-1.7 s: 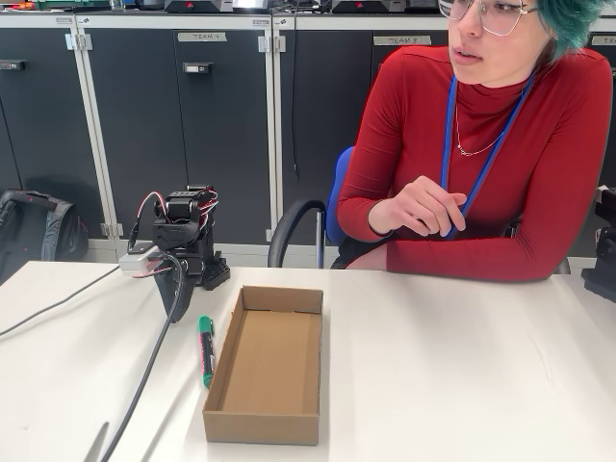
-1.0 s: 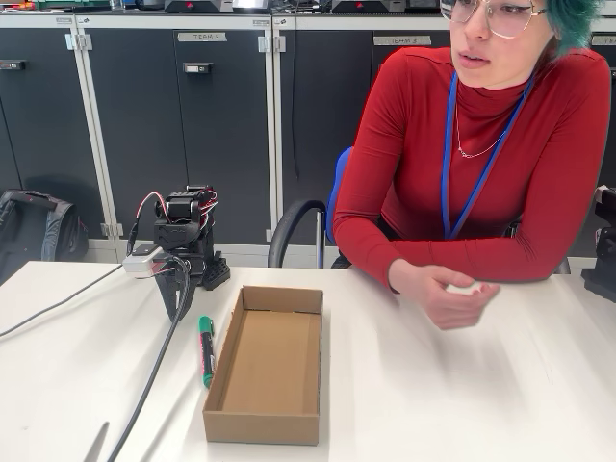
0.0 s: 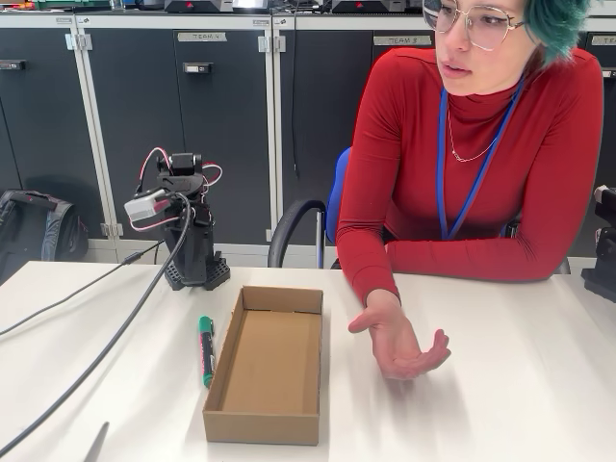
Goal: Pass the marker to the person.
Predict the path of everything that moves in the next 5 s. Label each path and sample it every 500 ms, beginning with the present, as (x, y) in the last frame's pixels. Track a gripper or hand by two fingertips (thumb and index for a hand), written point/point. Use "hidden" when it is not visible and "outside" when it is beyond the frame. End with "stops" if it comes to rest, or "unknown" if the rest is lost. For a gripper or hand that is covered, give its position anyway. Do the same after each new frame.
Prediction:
green-capped marker: (207, 352) (207, 352) (207, 352) (207, 352) (207, 352) (207, 352) (207, 352) (207, 352) (202, 353) (196, 355) (193, 354)
hand on the right: (349, 329)/(441, 330) (346, 329)/(438, 330) (343, 329)/(436, 330) (341, 328)/(436, 328) (340, 327)/(436, 327) stops
gripper: (186, 279)/(186, 279) (208, 259)/(208, 259) (205, 257)/(205, 257) (205, 260)/(205, 260) (199, 276)/(202, 275) (192, 291)/(208, 289) (191, 307)/(209, 306) (190, 330)/(209, 329) (187, 347)/(209, 347) (184, 367)/(205, 367) (183, 365)/(192, 366)

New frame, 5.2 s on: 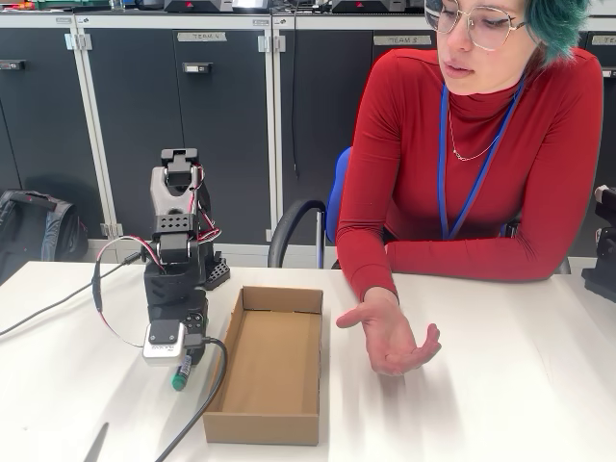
green-capped marker: (190, 353) (197, 301) (204, 259) (249, 223) (301, 187) (338, 197) (351, 238) (364, 267) (377, 276) (371, 299) (372, 299)
hand on the right: (337, 323)/(433, 324) (336, 324)/(432, 324) (335, 325)/(431, 324) (333, 326)/(429, 322) (332, 326)/(428, 322) (332, 325)/(428, 319) (330, 323)/(426, 316) (328, 322)/(424, 312) (323, 320)/(421, 308) stops
gripper: (182, 363)/(191, 363) (194, 312)/(203, 311) (202, 268)/(211, 267) (242, 236)/(251, 232) (298, 187)/(305, 180) (342, 193)/(347, 184) (351, 223)/(354, 213) (356, 276)/(362, 269) (373, 287)/(379, 280) (366, 311)/(372, 305) (366, 312)/(372, 305)

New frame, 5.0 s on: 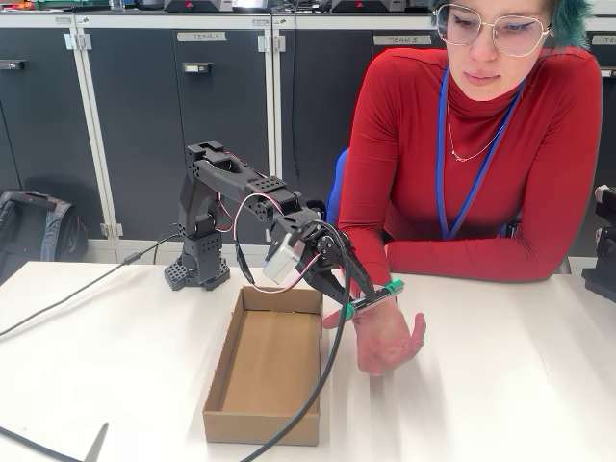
green-capped marker: (372, 299) (369, 311) (374, 347) (384, 346) (404, 345) (438, 339) hidden hidden hidden (213, 315) (206, 324)
hand on the right: (322, 324)/(421, 313) (331, 331)/(416, 314) (365, 355)/(401, 315) (375, 355)/(408, 310) (399, 350)/(423, 308) (438, 337)/(449, 305) (470, 335)/(486, 315) (497, 339)/(529, 332) (524, 344)/(573, 349) (534, 344)/(587, 354) (535, 344)/(585, 353)
hand on the left: outside outside outside outside outside (442, 255)/(440, 269) (415, 258)/(411, 271) (369, 263)/(363, 276) (324, 268)/(316, 280) (254, 292)/(245, 308) (229, 304)/(223, 321)
gripper: (366, 312)/(372, 305) (363, 316)/(373, 305) (361, 319)/(382, 298) (356, 323)/(378, 303) (356, 323)/(378, 303) (355, 324)/(378, 304) (353, 325)/(376, 306) (348, 325)/(372, 308) (345, 327)/(369, 310) (345, 324)/(369, 306) (340, 317)/(364, 299)

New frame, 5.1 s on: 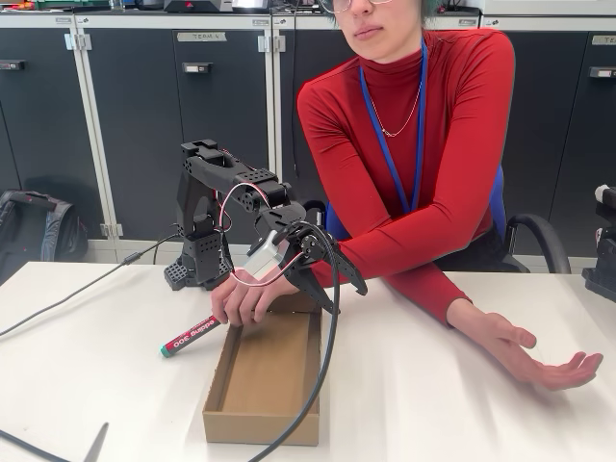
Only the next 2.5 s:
hand on the right: (535, 344)/(584, 353) (520, 356)/(582, 348) (504, 369)/(578, 354) (502, 370)/(578, 355) (495, 371)/(576, 358) (481, 378)/(579, 393)
hand on the left: (227, 305)/(221, 322) (241, 279)/(226, 291) (384, 71)/(363, 74) (464, 58)/(430, 40) (525, 65)/(475, 38) (540, 60)/(484, 30)

